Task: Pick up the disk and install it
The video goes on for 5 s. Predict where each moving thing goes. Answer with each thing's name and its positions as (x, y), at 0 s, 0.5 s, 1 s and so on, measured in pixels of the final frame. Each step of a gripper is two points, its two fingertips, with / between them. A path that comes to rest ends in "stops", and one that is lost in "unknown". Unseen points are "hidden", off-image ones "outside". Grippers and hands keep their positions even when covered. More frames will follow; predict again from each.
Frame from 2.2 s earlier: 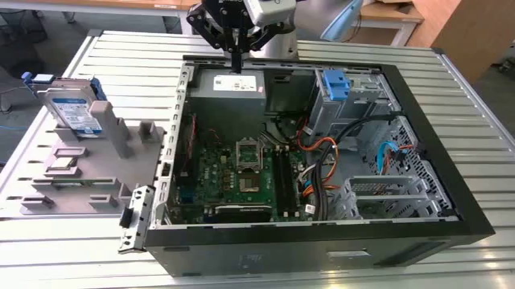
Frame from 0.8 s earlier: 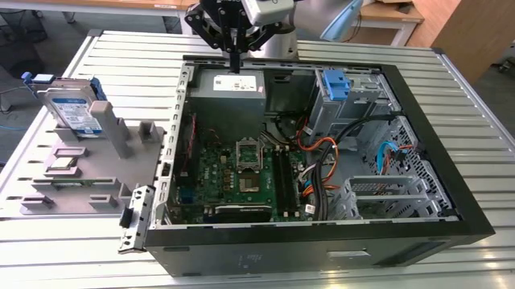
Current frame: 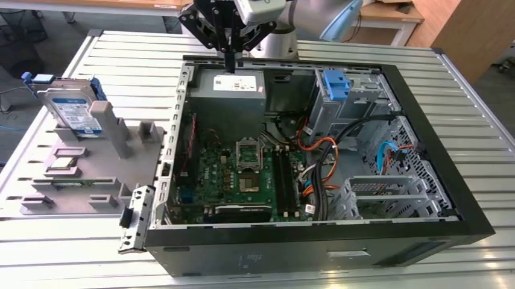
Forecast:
gripper: (231, 73)/(231, 73) (231, 73)/(231, 73) (230, 73)/(230, 73) (229, 73)/(229, 73) (229, 73)/(228, 73) (227, 73)/(227, 73) (224, 73)/(223, 73) (220, 73)/(220, 73) (216, 73)/(216, 73) (212, 73)/(212, 73) (208, 73)/(208, 73)

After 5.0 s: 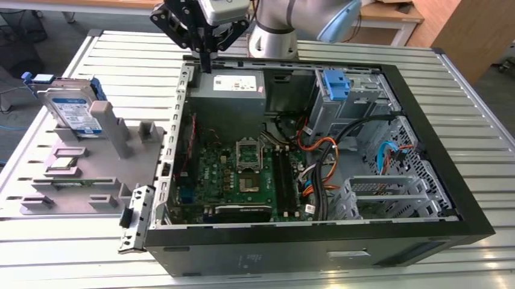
gripper: (208, 73)/(208, 73) (203, 73)/(203, 73) (198, 74)/(198, 74) (193, 74)/(192, 74) (187, 74)/(187, 74) (181, 74)/(180, 74) (174, 74)/(174, 74) stops

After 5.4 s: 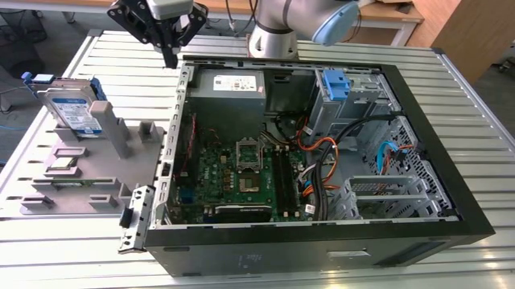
gripper: (174, 70)/(173, 70) (174, 68)/(173, 68) (172, 68)/(171, 68) (168, 68)/(167, 68) (163, 68)/(162, 68) (158, 69)/(158, 69) (153, 69)/(153, 69) (148, 69)/(148, 69) (143, 69)/(142, 69) (137, 69)/(137, 69) (131, 69)/(131, 69)

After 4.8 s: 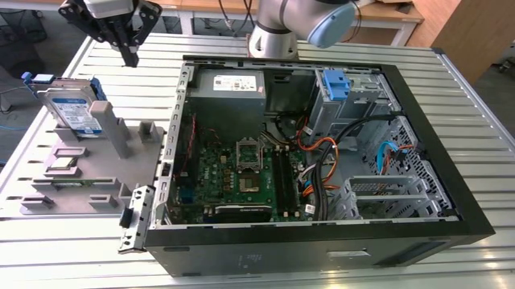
gripper: (134, 69)/(134, 69) (128, 69)/(128, 69) (122, 69)/(121, 69) (115, 70)/(115, 70) (110, 70)/(109, 70) (109, 70)/(108, 70) (108, 70)/(108, 70) (107, 70)/(107, 70) (104, 69)/(104, 69) (100, 69)/(100, 69) (99, 69)/(99, 69)

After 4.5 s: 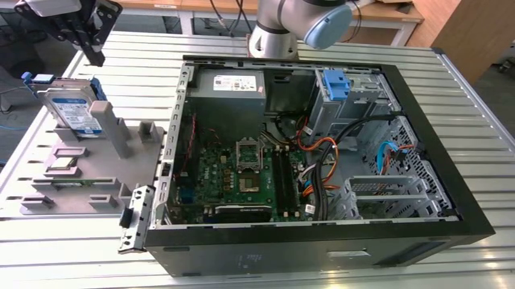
gripper: (100, 69)/(100, 69) (99, 69)/(99, 69) (99, 69)/(98, 69) (94, 70)/(93, 70) (93, 70)/(93, 70) (91, 70)/(91, 70) (85, 70)/(84, 70) (84, 72)/(83, 72) (82, 73)/(82, 73) (77, 73)/(76, 73) (69, 74)/(68, 74)

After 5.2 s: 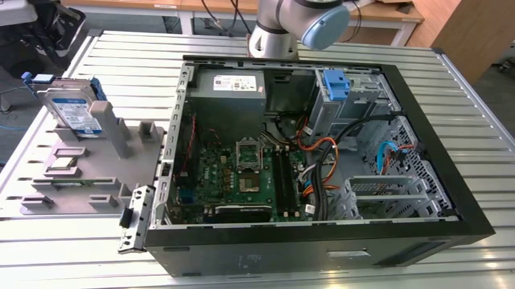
gripper: (65, 74)/(65, 74) (57, 74)/(57, 74) (54, 75)/(54, 75) (55, 74)/(54, 74) (56, 76)/(55, 76) stops

